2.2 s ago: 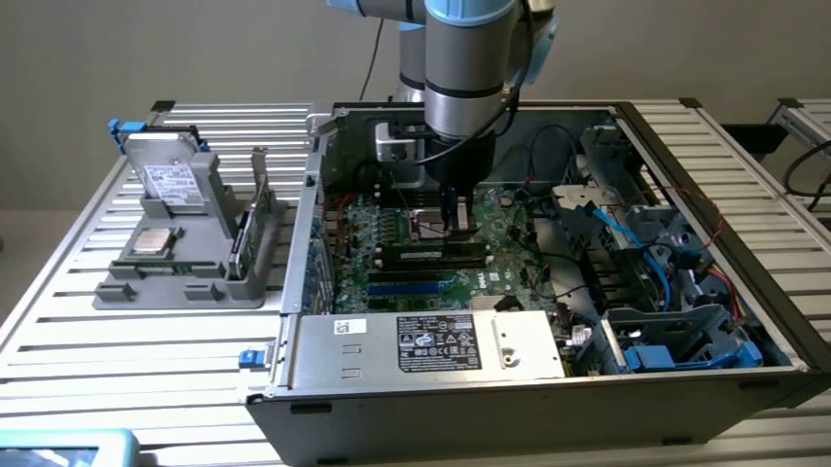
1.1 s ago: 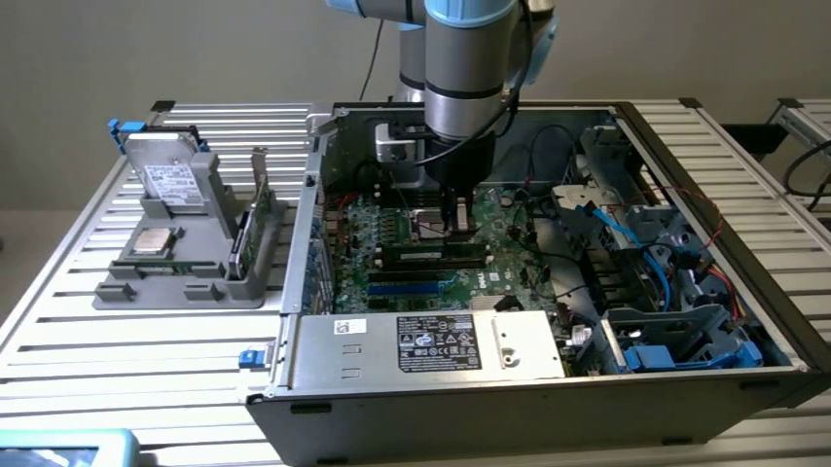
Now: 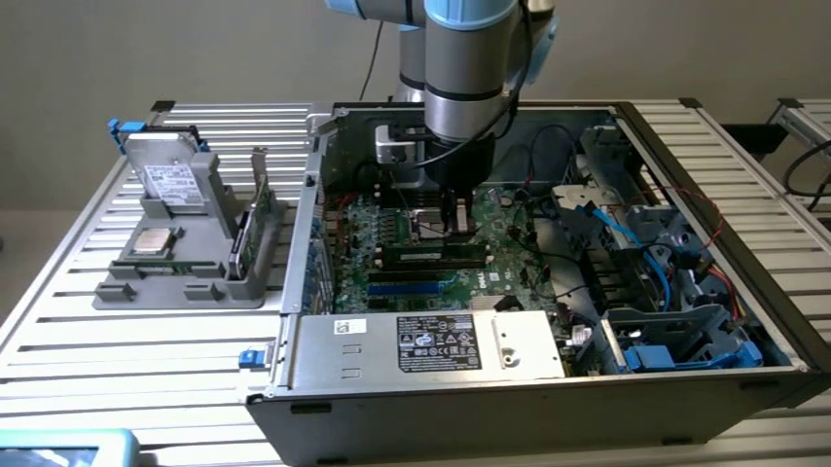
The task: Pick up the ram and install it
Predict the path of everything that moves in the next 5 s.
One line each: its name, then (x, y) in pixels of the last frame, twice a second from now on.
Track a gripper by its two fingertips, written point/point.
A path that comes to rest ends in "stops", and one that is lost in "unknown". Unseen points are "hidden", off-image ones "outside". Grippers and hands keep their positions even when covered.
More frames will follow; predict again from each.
gripper: (451, 251)/(451, 252) (450, 249)/(451, 254) (450, 246)/(452, 255) (455, 242)/(457, 251) (463, 237)/(465, 246) (465, 236)/(467, 245) (465, 236)/(467, 245) (466, 238)/(467, 243) stops

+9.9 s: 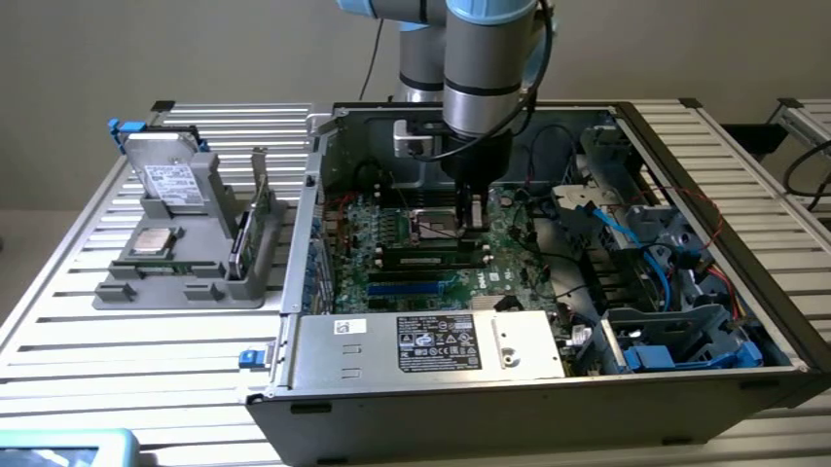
gripper: (465, 249)/(465, 249) (456, 246)/(456, 246) (442, 247)/(442, 247) (427, 248)/(427, 248) (420, 249)/(420, 249) stops

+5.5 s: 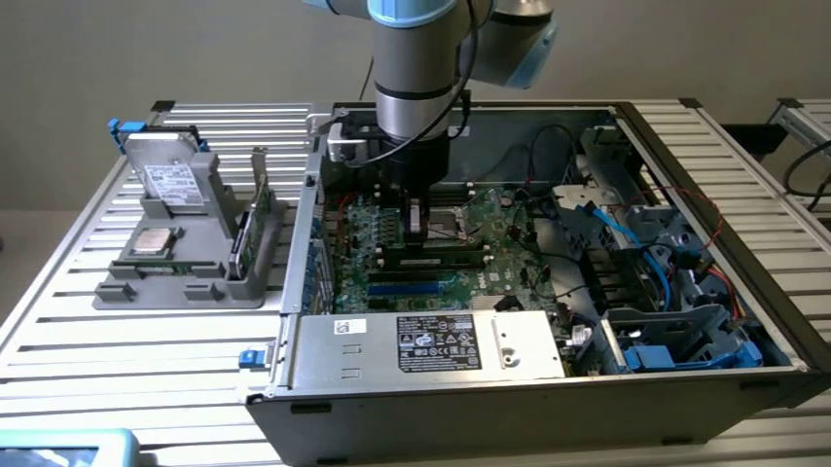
gripper: (414, 252)/(414, 252) (414, 252)/(414, 253) (419, 249)/(419, 249) (429, 246)/(429, 246) stops

